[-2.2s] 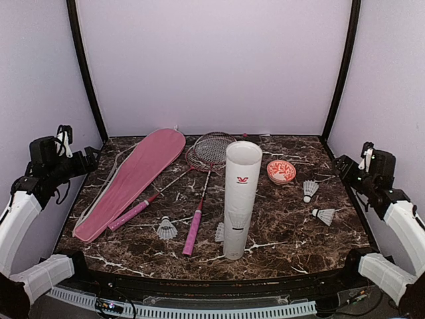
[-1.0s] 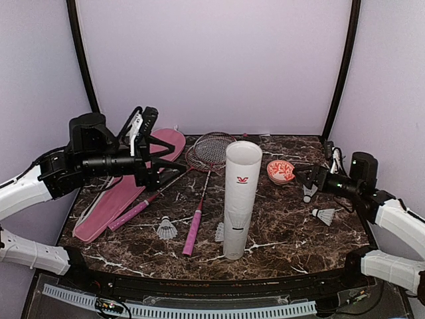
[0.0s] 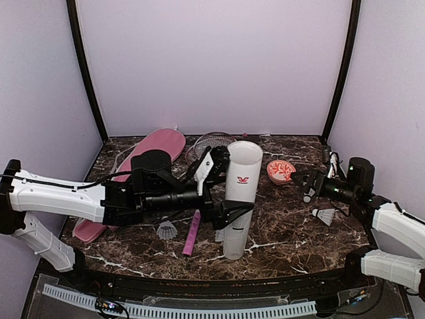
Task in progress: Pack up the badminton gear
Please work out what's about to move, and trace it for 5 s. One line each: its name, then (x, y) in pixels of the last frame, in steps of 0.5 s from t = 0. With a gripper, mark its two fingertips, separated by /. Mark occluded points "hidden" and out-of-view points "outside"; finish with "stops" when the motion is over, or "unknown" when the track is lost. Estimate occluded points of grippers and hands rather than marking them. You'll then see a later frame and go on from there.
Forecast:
white shuttlecock tube: (240, 201) (242, 201) (244, 201) (218, 185) (189, 171) (172, 179) (163, 188) (166, 200) (168, 208) (166, 210) (165, 212)
clear plastic tube lid: (244, 152) (249, 152) (252, 152) (229, 131) (204, 114) (196, 133) (195, 153) (209, 173) (218, 187) (218, 190) (218, 192)
white shuttlecock: (167, 229) (167, 229) (167, 229) (166, 229) (161, 227) (139, 222) (122, 219) (117, 223) (113, 226) (111, 227) (109, 228)
robot's left gripper: (239, 175)/(253, 207) (245, 179)/(261, 210) (247, 179)/(260, 201) (237, 165)/(250, 185) (186, 146)/(198, 162) (167, 163)/(177, 180) (173, 167)/(181, 185) (188, 185)/(194, 205) (188, 194)/(193, 213) (189, 197)/(193, 215) (188, 200)/(192, 218)
robot's right gripper: (291, 175)/(303, 178) (292, 175)/(304, 178) (293, 175)/(305, 178) (293, 176)/(306, 179) (293, 179)/(307, 182) (286, 179)/(300, 182) (267, 184)/(280, 187) (257, 173)/(269, 178) (238, 183)/(245, 186) (221, 191)/(228, 192) (219, 195)/(224, 195)

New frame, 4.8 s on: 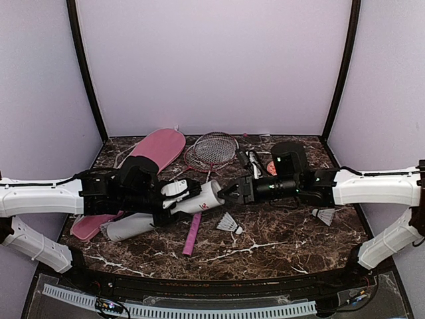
clear plastic tube lid: (218, 192) (218, 193) (218, 193) (218, 193) (218, 194) (218, 195) (221, 193) (225, 191) (227, 190) (245, 191) (271, 223)
robot's right gripper: (219, 195)/(224, 196) (222, 193)/(224, 193) (228, 190)/(228, 190) (225, 192)/(227, 192) (221, 196)/(223, 196) (221, 197)/(221, 197) (225, 196)/(225, 196) (229, 196)/(230, 196) (234, 191)/(234, 191) (255, 192)/(255, 192) (282, 223)/(282, 223)

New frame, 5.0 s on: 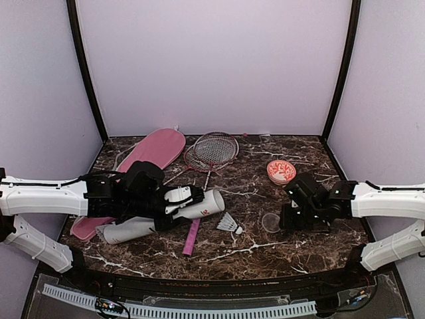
clear plastic tube lid: (271, 223) (276, 230) (276, 236) stops
white shuttlecock: hidden hidden hidden hidden hidden (324, 215) (324, 215) (324, 215) (325, 215) (319, 209) (311, 201)
robot's right gripper: (281, 223)/(282, 223) (285, 229)/(286, 229) (285, 236)/(286, 236) (282, 236)/(288, 237) (280, 222)/(297, 224) (308, 197)/(326, 207) (326, 200)/(336, 211) (326, 207)/(333, 214) (326, 208)/(327, 210) (329, 205)/(329, 205) (316, 197)/(316, 197)

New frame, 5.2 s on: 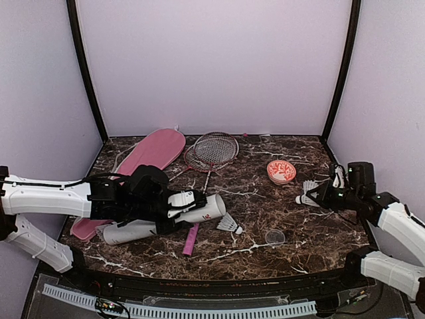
white shuttlecock: (308, 199) (289, 198) (264, 202) (242, 204) (231, 207) (222, 210) (219, 213) stops
robot's right gripper: (308, 194)/(308, 194) (290, 195)/(290, 195) (257, 201)/(257, 202) (241, 202)/(241, 202) (228, 205)/(228, 205) (217, 212)/(218, 212) (213, 216)/(213, 216) (210, 217)/(210, 218) (212, 216)/(213, 216) (216, 216)/(219, 217) (225, 215)/(228, 215)

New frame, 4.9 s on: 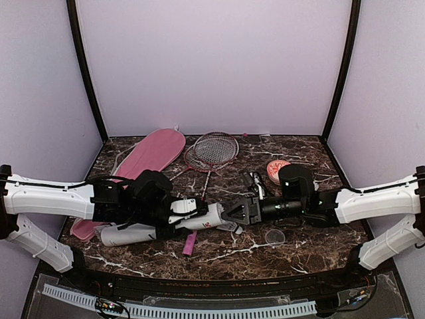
white shuttlecock: (309, 190) (309, 190) (309, 190) (309, 190) (309, 190) (309, 190) (309, 190) (310, 191) (311, 200) stops
robot's right gripper: (222, 216)/(226, 217) (224, 217)/(227, 217) (218, 220)/(220, 220) (216, 217)/(218, 217) (251, 189)/(262, 191) (301, 176)/(318, 181) (305, 169)/(319, 174) (301, 177)/(313, 181) (307, 190)/(316, 193) (310, 199)/(315, 201) (311, 195)/(312, 195)

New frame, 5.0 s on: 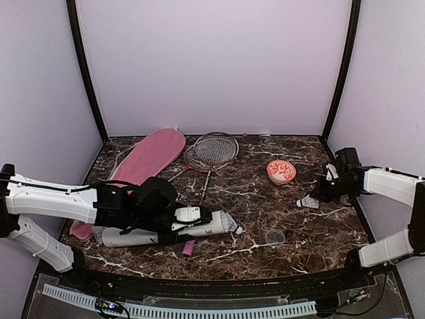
white shuttlecock: (308, 202) (302, 204) (299, 203) (297, 202) (300, 199) (297, 195) (273, 198) (249, 204) (245, 206) (239, 221) (228, 227)
robot's right gripper: (311, 195)/(312, 195) (307, 199)/(309, 201) (304, 199)/(308, 201) (301, 199)/(306, 203) (300, 197)/(301, 198) (308, 185)/(308, 185) (277, 195)/(278, 195) (243, 205)/(244, 205) (249, 203)/(249, 203) (241, 217)/(242, 218) (225, 228)/(226, 228)

